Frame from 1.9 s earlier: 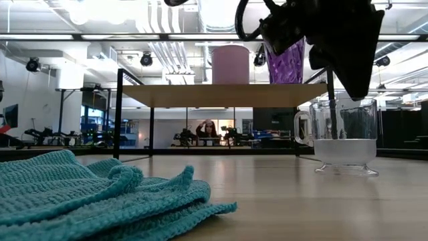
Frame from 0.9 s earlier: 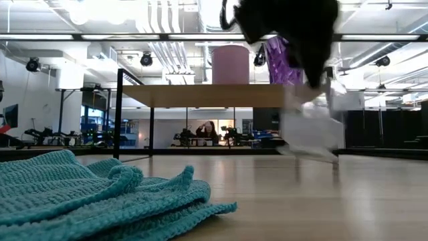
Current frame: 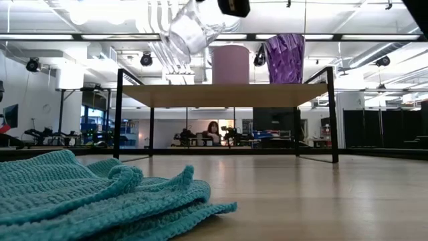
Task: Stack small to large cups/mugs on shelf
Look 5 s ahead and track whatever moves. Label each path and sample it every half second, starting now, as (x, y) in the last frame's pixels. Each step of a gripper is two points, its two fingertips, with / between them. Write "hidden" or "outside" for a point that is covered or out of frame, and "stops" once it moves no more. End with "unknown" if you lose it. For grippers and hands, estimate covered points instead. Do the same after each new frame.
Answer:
clear glass mug: (193, 32) (191, 38) (188, 41) (186, 42) (185, 43) (184, 48) (183, 48) (185, 50) (184, 54) (183, 59) (183, 64)
robot's left gripper: outside outside outside (153, 24)/(154, 22) (158, 28)/(159, 26) (155, 33)/(155, 31) (162, 40)/(162, 37) (162, 49)/(163, 46) (162, 56)/(163, 53) (170, 69)/(171, 67) (166, 76)/(167, 74)
robot's right gripper: outside (196, 13)/(196, 13) (194, 21)/(194, 21) (190, 21)/(190, 21) (191, 25)/(191, 25) (188, 29)/(188, 29) (187, 28)/(187, 28) (186, 27)/(186, 27) (182, 33)/(182, 33) (178, 35)/(178, 35) (176, 42)/(176, 42)

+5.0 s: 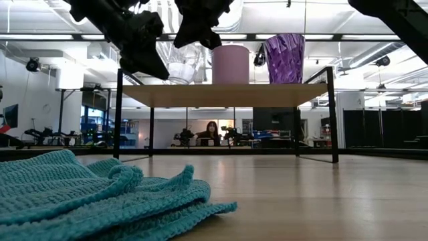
robot's left gripper: (166, 76)/(167, 74) (164, 79)/(165, 77) (163, 82)/(164, 80) (160, 74)/(161, 72) (148, 16)/(148, 12) outside outside outside outside outside outside
robot's right gripper: (176, 42)/(176, 42) (176, 43)/(176, 43) (169, 46)/(171, 51) (170, 25)/(173, 30) (200, 2)/(202, 8) outside outside outside outside outside outside

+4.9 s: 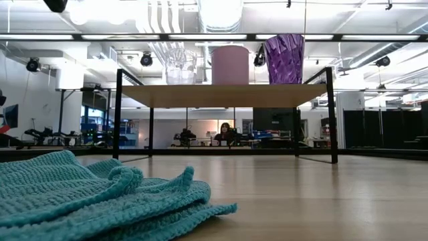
robot's left gripper: outside outside (89, 3)/outside (91, 9)/(90, 5) (91, 10)/(90, 5) (91, 15)/(90, 10) (96, 31)/(95, 28) (110, 39)/(108, 35) (112, 51)/(110, 48) (112, 62)/(111, 58) (111, 73)/(110, 70)
robot's right gripper: outside outside outside outside outside outside outside/(368, 1) outside/(367, 2) (373, 11)/(365, 18) (372, 32)/(364, 39) (372, 32)/(364, 40)

